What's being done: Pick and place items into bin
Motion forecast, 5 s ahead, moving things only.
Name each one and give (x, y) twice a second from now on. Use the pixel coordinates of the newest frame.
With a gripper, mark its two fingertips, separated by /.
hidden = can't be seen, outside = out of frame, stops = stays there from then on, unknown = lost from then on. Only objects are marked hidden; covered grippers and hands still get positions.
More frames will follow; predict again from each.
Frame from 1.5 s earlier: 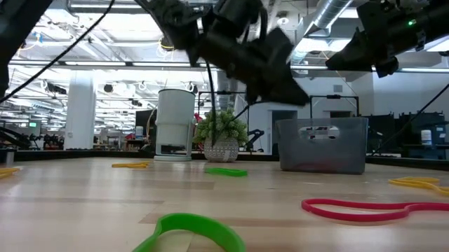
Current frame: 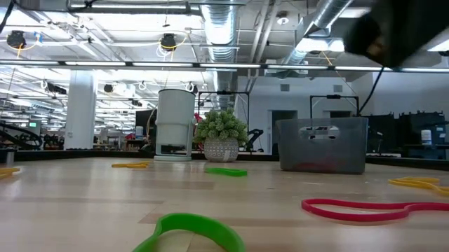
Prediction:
red rubber band: (380, 210) (380, 210) (380, 210) (380, 210) (380, 210) (380, 210) (380, 210) (358, 157) (337, 105) (320, 69) (322, 100)
robot's left gripper: outside (100, 22)/(99, 22) (99, 25)/(97, 24) (100, 24)/(98, 23) (101, 23)/(99, 22) (101, 23)/(99, 22) (102, 22)/(100, 20) (103, 21)/(101, 19) (103, 19)/(101, 16) (102, 22)/(100, 19) (92, 56)/(89, 55)
robot's right gripper: (402, 54)/(386, 68) outside (429, 172)/(417, 176) (420, 183)/(410, 187) (436, 227)/(423, 226) outside (439, 231)/(418, 223) (384, 190)/(383, 190) (343, 71)/(343, 71) (301, 50)/(301, 50) (326, 90)/(326, 90)

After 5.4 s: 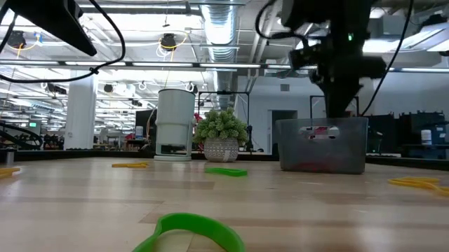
red rubber band: (326, 137) (332, 155) (333, 163) stops
yellow rubber band: (130, 165) (130, 165) (130, 165) (130, 165) (130, 165) (130, 165) (130, 165) (134, 164) (149, 162) (159, 163) (160, 164)
robot's left gripper: (95, 54)/(92, 53) (96, 53)/(93, 51) (96, 53)/(93, 51) (96, 52)/(94, 51) outside (103, 60)/(103, 57) (123, 126)/(127, 125) (145, 166)/(151, 166) (159, 164)/(159, 164) (235, 92)/(235, 92) (154, 126)/(155, 127)
robot's right gripper: (331, 123)/(331, 123) (341, 151)/(341, 151) (335, 150)/(333, 149) (348, 117)/(345, 116) (355, 11)/(352, 14) (369, 6)/(363, 13) (375, 75)/(370, 80) (370, 71)/(365, 76) (370, 71)/(365, 76) (370, 71)/(365, 77) (373, 73)/(368, 78)

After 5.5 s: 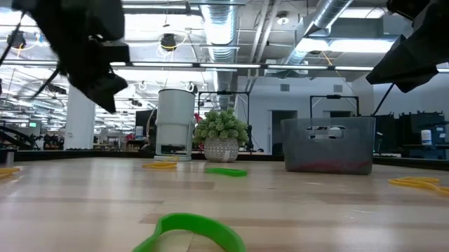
yellow rubber band: (161, 164) (164, 164) (168, 163) (170, 163) hidden hidden hidden (316, 164) stops
robot's left gripper: (108, 109)/(112, 112) (148, 133)/(151, 132) (175, 165)/(179, 167) (207, 129)/(208, 129) (274, 36)/(274, 36) (289, 86)/(289, 86) (287, 120)/(287, 120) (295, 113)/(299, 110) (245, 53)/(246, 45) (102, 37)/(99, 30) (34, 135)/(24, 133)
robot's right gripper: (373, 75)/(368, 80) (361, 77)/(357, 82) (357, 80)/(353, 85) (357, 81)/(354, 85) (380, 82)/(374, 88) outside/(446, 75) outside/(444, 80) outside/(443, 81) outside/(443, 82) (411, 82)/(402, 88) (374, 91)/(370, 96)

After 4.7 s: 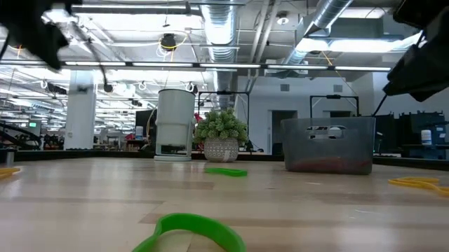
yellow rubber band: (6, 172) (6, 172) (6, 172) (93, 126) (180, 80) (276, 85) (317, 133) (320, 150) (323, 162) stops
robot's left gripper: (60, 69)/(53, 63) (28, 150)/(18, 149) (7, 181)/outside (60, 142)/(60, 142) (192, 66)/(192, 66) (298, 69)/(298, 69) (322, 124)/(322, 124) (307, 138)/(308, 138) (308, 125)/(310, 125) (280, 56)/(282, 54) outside
robot's right gripper: (393, 86)/(386, 92) (369, 92)/(366, 97) (370, 92)/(366, 97) (370, 92)/(366, 97) (368, 93)/(365, 98) (383, 116)/(379, 120) outside outside/(446, 181) outside/(445, 180) (414, 170)/(407, 174) (440, 49)/(428, 60)

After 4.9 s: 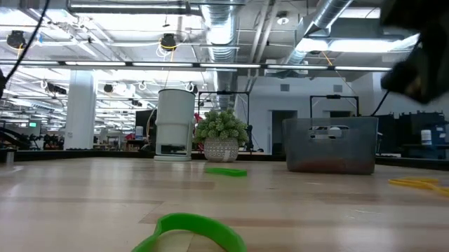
robot's left gripper: outside outside (149, 27)/(148, 25) (148, 33)/(148, 30) (149, 31)/(149, 29) (150, 30)/(149, 27) (150, 30)/(149, 27) (147, 34)/(147, 31) stops
robot's right gripper: (440, 95)/(427, 104) (386, 24)/(383, 31) (420, 98)/(416, 105) outside outside outside outside outside outside outside (340, 23)/(340, 23)

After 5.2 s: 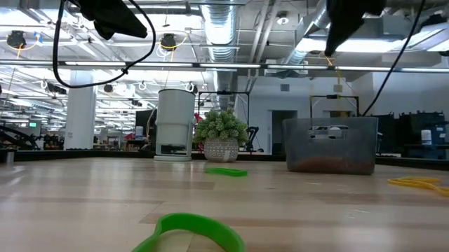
yellow rubber band: (327, 87) (330, 131) (331, 155) (331, 159) stops
robot's left gripper: (146, 35)/(146, 32) (143, 40)/(143, 37) (143, 40)/(142, 37) (143, 40)/(142, 38) (144, 45)/(143, 42) (155, 56)/(154, 53) stops
robot's right gripper: (327, 53)/(327, 53) (329, 106)/(329, 106) (336, 122)/(336, 122) (354, 113)/(352, 114) (372, 61)/(364, 65) (427, 149)/(410, 145) (399, 161)/(385, 158) (407, 186)/(393, 180) (403, 186)/(390, 180) (392, 184)/(380, 178) (394, 187)/(389, 185)

